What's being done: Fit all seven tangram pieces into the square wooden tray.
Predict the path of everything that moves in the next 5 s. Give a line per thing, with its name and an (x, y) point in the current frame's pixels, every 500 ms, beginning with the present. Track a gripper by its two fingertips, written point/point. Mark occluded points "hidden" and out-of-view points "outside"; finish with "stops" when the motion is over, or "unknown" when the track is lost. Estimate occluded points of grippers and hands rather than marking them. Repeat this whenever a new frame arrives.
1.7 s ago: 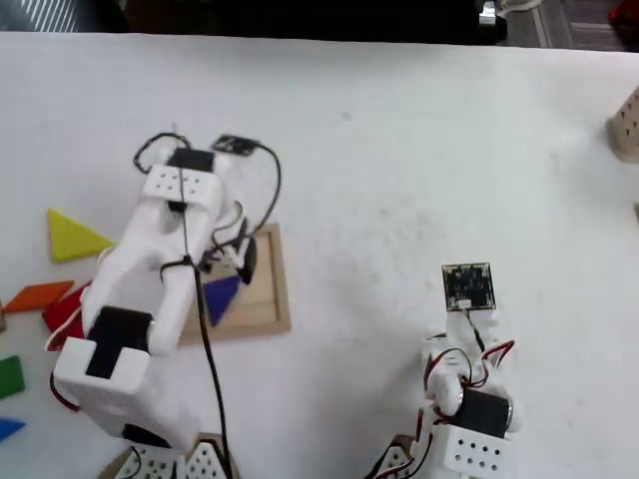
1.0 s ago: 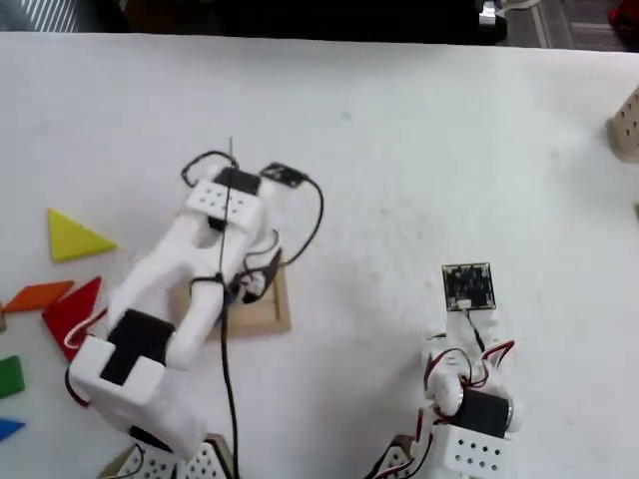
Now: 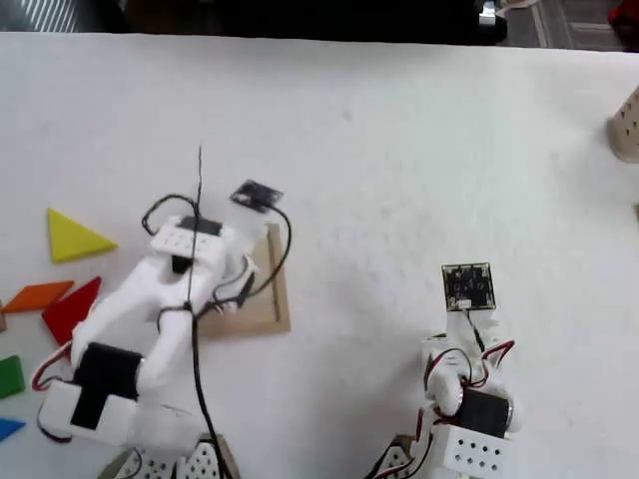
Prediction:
left gripper: (210, 298)/(222, 303) (200, 282)/(212, 286) (191, 268)/(204, 272) (185, 262)/(198, 265) (177, 262)/(192, 265) (164, 267)/(184, 268) (151, 272)/(177, 272) (113, 271)/(155, 261) (72, 272)/(127, 252) (51, 282)/(105, 259) (30, 292)/(83, 267)

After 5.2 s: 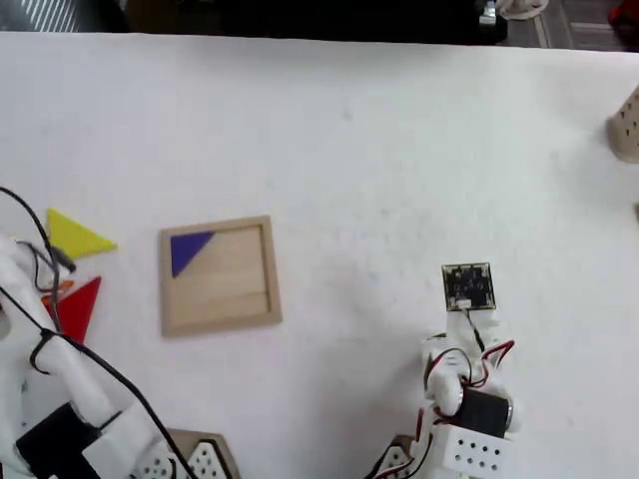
left gripper: (22, 296)/(74, 269) (5, 328)/(43, 310) (3, 335)/(35, 321) (0, 335)/(18, 317) (0, 329)/(17, 311) (0, 337)/(22, 325) (0, 334)/(18, 322) (0, 331)/(15, 319) (0, 327)/(12, 316) (0, 322)/(10, 316) (0, 313)/(0, 308)

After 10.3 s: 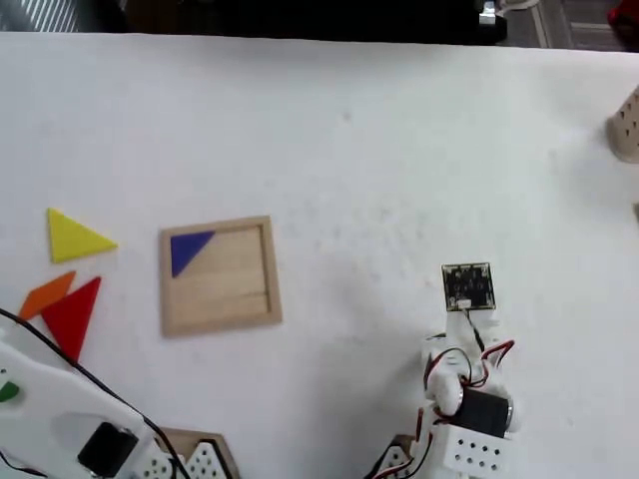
left gripper: outside outside outside outside (129, 241)/(156, 252) (47, 268)/(84, 285) (48, 278)/(73, 297) (51, 276)/(66, 291) (54, 276)/(69, 290) (58, 275)/(75, 291) (58, 267)/(78, 281)

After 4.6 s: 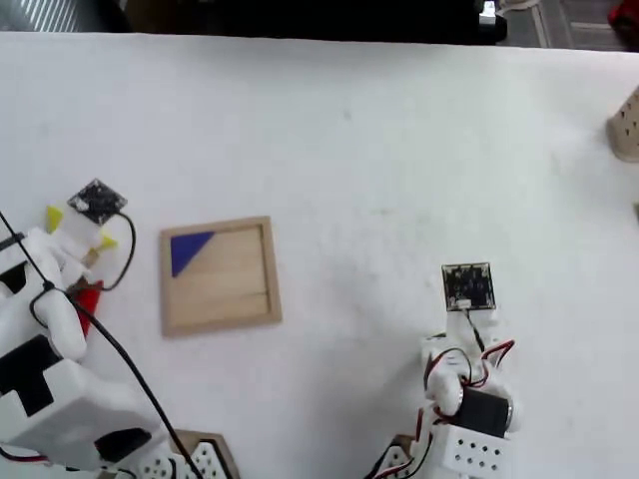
small brown triangle: (80, 263) (82, 268) (82, 268) (82, 268) (82, 268) (79, 268) (78, 268) (78, 268) (79, 268) (82, 266) (102, 265)
left gripper: (59, 274)/(76, 291) (58, 265)/(79, 278) (75, 254)/(101, 264) (63, 259)/(96, 273) (61, 264)/(95, 279) (58, 266)/(90, 281) (54, 266)/(87, 281) (54, 264)/(87, 278) (58, 260)/(90, 274) (65, 260)/(93, 275) (88, 263)/(112, 276)

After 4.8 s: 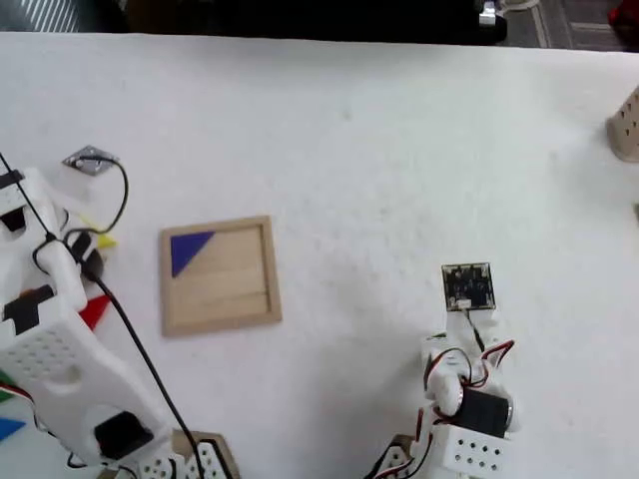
small brown triangle: (85, 264) (128, 266) (171, 268) (215, 270) (229, 271) hidden hidden hidden (229, 262) hidden hidden
left gripper: (70, 262)/(94, 277) (115, 263)/(139, 274) (161, 264)/(184, 271) (207, 264)/(229, 268) (217, 264)/(248, 268) (202, 278)/(227, 285) (219, 292)/(239, 300) (241, 286)/(258, 295) (208, 299)/(228, 306) (212, 280)/(231, 287) (227, 261)/(245, 267)

